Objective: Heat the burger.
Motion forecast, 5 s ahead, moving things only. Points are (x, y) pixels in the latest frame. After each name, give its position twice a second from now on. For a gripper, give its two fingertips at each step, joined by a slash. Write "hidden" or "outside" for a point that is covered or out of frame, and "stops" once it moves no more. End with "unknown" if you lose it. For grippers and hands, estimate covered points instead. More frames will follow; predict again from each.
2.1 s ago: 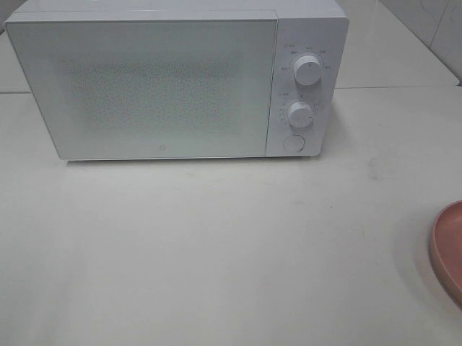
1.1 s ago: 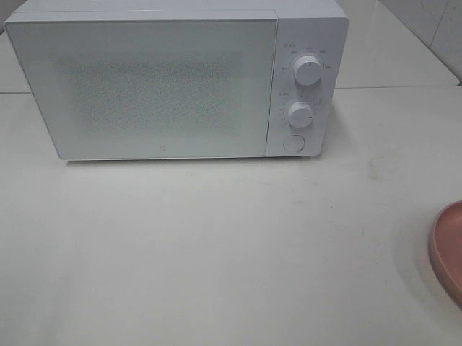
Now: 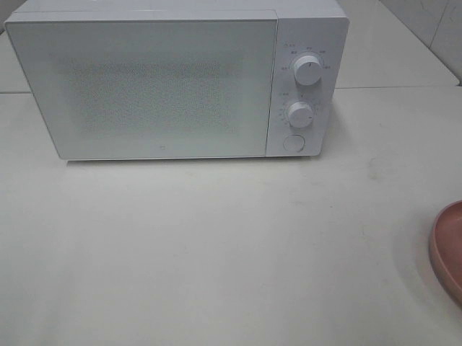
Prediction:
black robot gripper: outside (428, 134)/(430, 133) (388, 133)/(392, 132) (352, 140)/(357, 138) (320, 145)/(326, 144) (306, 154)/(312, 153) (307, 150)/(313, 149) (319, 143)/(324, 146) (327, 151)/(330, 156) (320, 168)/(321, 174) (302, 167)/(304, 173)

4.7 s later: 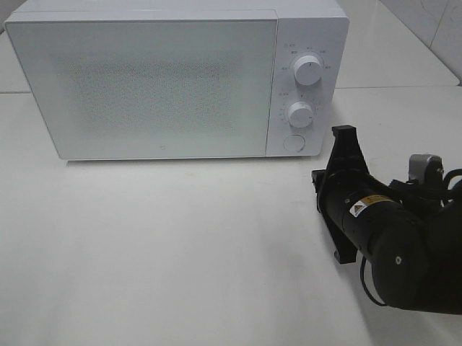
white microwave door: (150, 86) (150, 86) (150, 86) (150, 86) (150, 86) (150, 86) (150, 86) (123, 124) (102, 153) stops
black robot gripper: (315, 173)/(316, 180) (294, 164)/(295, 169) (299, 143)/(300, 149) (297, 143)/(297, 148) (294, 142)/(295, 147) (292, 141)/(293, 146) (290, 140)/(291, 145) (290, 140)/(291, 145) (290, 144)/(291, 149) (288, 162)/(290, 167) (286, 181)/(289, 186)

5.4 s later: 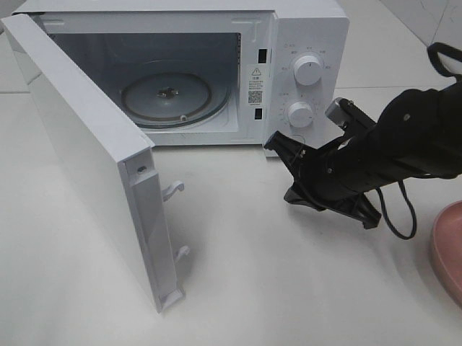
pink plate: (450, 251) (450, 251) (450, 251) (450, 251) (450, 251) (450, 251) (450, 251) (450, 251) (453, 253) (456, 259) (455, 259)
black robot gripper: (285, 196)/(289, 200) (322, 221)/(327, 223) (374, 247)/(385, 246) (375, 257)/(411, 242) (417, 264)/(458, 247) (408, 280)/(452, 258) (402, 284)/(448, 263) (432, 280)/(444, 270) (441, 284)/(450, 276) (450, 294)/(458, 285) (441, 294)/(449, 286)

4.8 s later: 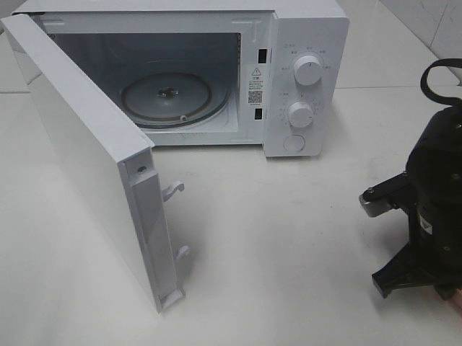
pink plate: (455, 263) (455, 252) (450, 235) (439, 216) (407, 206) (357, 201) (312, 205) (282, 199) (266, 186) (253, 177) (236, 163)
burger: hidden hidden hidden (447, 187) (409, 176) (346, 164) (292, 167) (259, 163) (243, 151) (231, 143) (215, 132)
black robot gripper: (445, 297)/(453, 288) (435, 290)/(443, 283) (437, 281)/(441, 272) (429, 268)/(431, 257) (413, 252)/(415, 240) (382, 240)/(383, 227) (348, 242)/(348, 230) (327, 231)/(328, 219) (319, 216)/(319, 205) (312, 203)/(312, 192) (293, 186)/(294, 175)

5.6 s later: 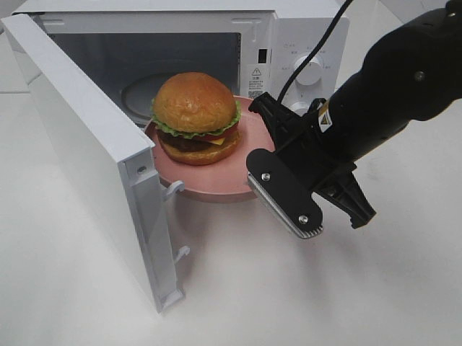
pink plate: (216, 148) (197, 139) (183, 129) (170, 120) (170, 107) (170, 101) (171, 98) stops
burger: (196, 119) (179, 112) (166, 107) (155, 102) (154, 81) (155, 76) stops
black robot gripper: (271, 165)/(272, 154) (246, 151)/(247, 141) (226, 139)/(228, 130) (209, 129)/(210, 120) (200, 119)/(201, 111) (194, 114)/(194, 106) (192, 115)/(192, 104) (193, 123)/(192, 103) (202, 135)/(199, 99) (214, 147)/(208, 95) (237, 164)/(230, 99)

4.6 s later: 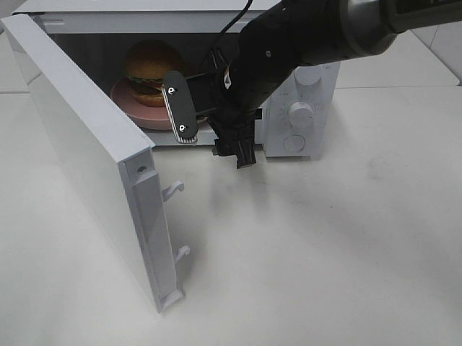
black robot gripper: (217, 150)/(209, 94) (240, 165)/(235, 100) (257, 173)/(264, 106) (282, 187)/(307, 120) (312, 206)/(346, 133) (342, 226)/(385, 147) outside outside outside outside outside

